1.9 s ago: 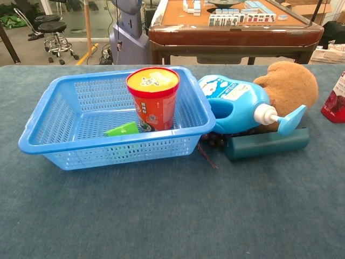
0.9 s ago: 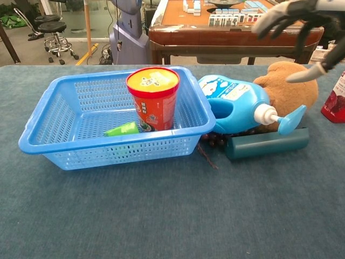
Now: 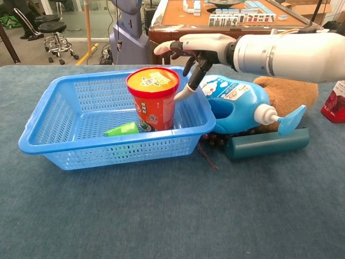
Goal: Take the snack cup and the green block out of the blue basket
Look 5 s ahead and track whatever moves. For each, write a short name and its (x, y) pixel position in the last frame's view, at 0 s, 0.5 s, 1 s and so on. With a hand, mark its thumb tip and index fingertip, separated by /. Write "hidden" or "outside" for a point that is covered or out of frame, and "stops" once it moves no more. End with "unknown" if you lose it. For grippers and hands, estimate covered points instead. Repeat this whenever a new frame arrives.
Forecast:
red snack cup: (154, 101) (153, 101) (144, 104) (145, 74) (187, 49) (240, 26) (237, 64) (239, 73) (241, 74) stops
right robot hand: (175, 99)/(155, 53) (157, 110)/(141, 64) (141, 114)/(129, 74) (139, 81)/(129, 39) (180, 53)/(176, 17) (230, 29)/(233, 0) (231, 61)/(230, 31) (253, 49)/(254, 20) (280, 29)/(283, 0) outside outside

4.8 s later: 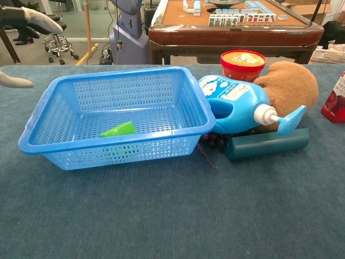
green toy block: (120, 138) (120, 138) (120, 138) (123, 133) (118, 123) (112, 119) (111, 119) (111, 119) (112, 121) (109, 107) (69, 57)
left robot hand: (32, 85)/(62, 32) (87, 110)/(123, 69) (105, 125)/(142, 89) (119, 126)/(151, 98) (114, 115)/(141, 85) (103, 114)/(135, 80) (98, 129)/(133, 96) (101, 137)/(133, 107) (108, 135)/(129, 114) (106, 122)/(124, 100) (71, 73)/(83, 47)

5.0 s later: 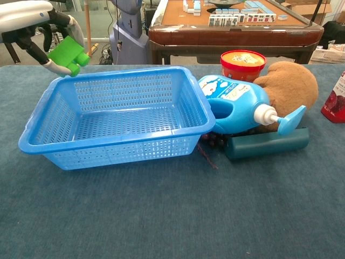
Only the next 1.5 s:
green toy block: (69, 57) (18, 66) (28, 106) (37, 111)
left robot hand: (71, 73)/(83, 47) (24, 78)/(32, 54) (23, 96)/(38, 56) (0, 84)/(8, 31)

